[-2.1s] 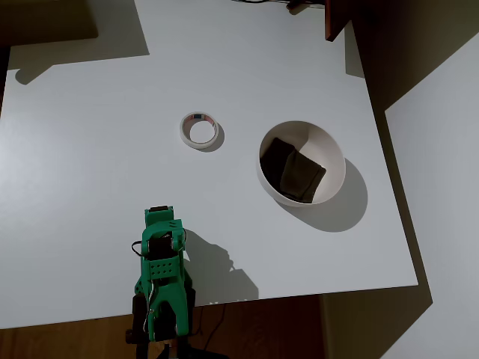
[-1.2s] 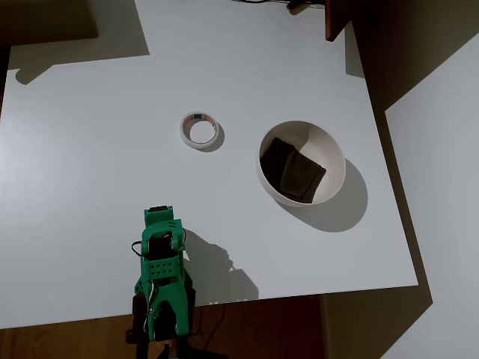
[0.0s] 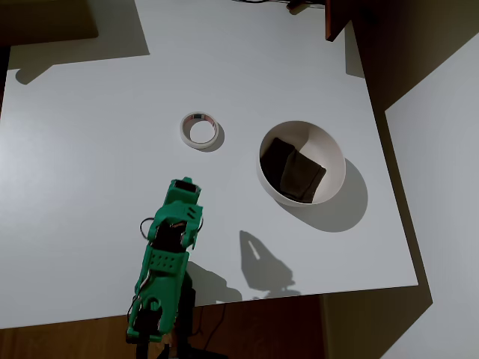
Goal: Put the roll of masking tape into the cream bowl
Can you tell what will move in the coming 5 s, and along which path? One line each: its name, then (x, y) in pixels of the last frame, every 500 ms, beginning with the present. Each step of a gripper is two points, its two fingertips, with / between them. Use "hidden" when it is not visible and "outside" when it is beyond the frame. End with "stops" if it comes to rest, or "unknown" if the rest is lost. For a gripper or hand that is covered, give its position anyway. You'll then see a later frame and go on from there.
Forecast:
roll of masking tape: (199, 130) (199, 130) (199, 130) (199, 130) (199, 130) (199, 130) (199, 130) (199, 130) (197, 130) (193, 129) (190, 121)
gripper: (189, 181)/(189, 181) (210, 157)/(210, 157) (203, 136)/(203, 136) (208, 137)/(208, 137) (191, 139)/(195, 125) (200, 149)/(205, 136) (194, 148)/(200, 133) (193, 151)/(198, 137) (189, 153)/(193, 142) (186, 151)/(187, 149) (184, 135)/(185, 133)

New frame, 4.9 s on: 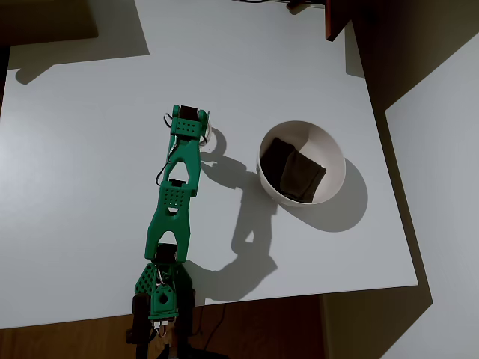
roll of masking tape: (192, 128) (187, 100) (227, 109) (310, 142) (323, 157) (311, 165) (299, 171) stops
gripper: (186, 145)/(187, 142) (179, 119)/(180, 116) (216, 132)/(218, 129) (299, 157)/(301, 155) (310, 170)/(313, 168) (299, 178)/(301, 176) (298, 176)/(305, 170) (301, 168)/(301, 168) (249, 136)/(249, 136) (184, 143)/(184, 143) (163, 179)/(163, 179)

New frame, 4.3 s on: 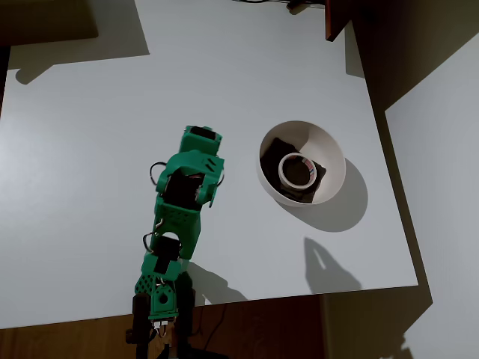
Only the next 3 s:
gripper: (207, 134)/(207, 134) (163, 171)/(163, 171) (164, 185)/(164, 185) (162, 196)/(162, 196) (161, 204)/(161, 204) (162, 212)/(162, 212) (162, 214)/(162, 214)

